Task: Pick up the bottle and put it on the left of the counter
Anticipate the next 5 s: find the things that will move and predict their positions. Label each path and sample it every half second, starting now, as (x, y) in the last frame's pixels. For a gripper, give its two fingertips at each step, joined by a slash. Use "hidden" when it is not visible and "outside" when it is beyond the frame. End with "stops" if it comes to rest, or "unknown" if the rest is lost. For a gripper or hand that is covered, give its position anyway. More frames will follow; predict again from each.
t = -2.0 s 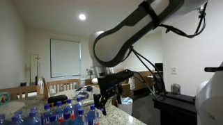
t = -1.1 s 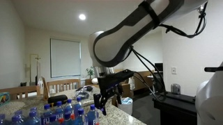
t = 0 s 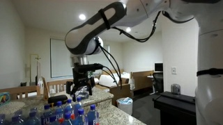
Fiji water bottle: (81, 124) (81, 124) (81, 124) (81, 124) (81, 124) (81, 123) (81, 123) (82, 122) (83, 108) (84, 90) (101, 75)
gripper: (91, 95)/(76, 101) (88, 103)/(72, 107) (84, 109)/(68, 113) (86, 105)/(70, 109) (88, 109)/(73, 113) (87, 112)/(76, 115) (85, 113)/(79, 115) (86, 113)/(80, 114) (83, 98)/(77, 99) (87, 78)/(81, 78) (103, 64)/(98, 65)

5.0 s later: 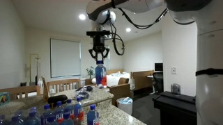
Fiji water bottle: (101, 75) (102, 76) (97, 79) (91, 85) (93, 87) (93, 89) (92, 91) (91, 95) (89, 98) (88, 98) (87, 99)
gripper: (103, 64)/(98, 65) (104, 66)/(99, 66) (99, 69)/(95, 69) (94, 76)/(90, 76) (96, 77)/(92, 77) (94, 78)/(91, 78) (94, 82)/(90, 82) (92, 89)/(88, 89) (91, 91)/(87, 91) (91, 89)/(87, 90) (89, 90)/(85, 90)

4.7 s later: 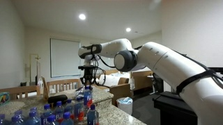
Fiji water bottle: (88, 98) (87, 100) (86, 100) (84, 100) (88, 99) (94, 98) (94, 102) (93, 105) stops
Fiji water bottle: (79, 110) (78, 110) (79, 114) (80, 117) (80, 119) stops
Fiji water bottle: (70, 112) (69, 112) (68, 115) (68, 117) stops
gripper: (90, 89)/(86, 90) (89, 91)/(86, 91) (90, 92)/(87, 91) (89, 91)/(85, 90) (93, 90)/(89, 89) (97, 88)/(94, 88) (97, 93)/(94, 92) (96, 95)/(93, 94) (96, 96)/(91, 96) (98, 88)/(89, 88) (103, 79)/(93, 80)

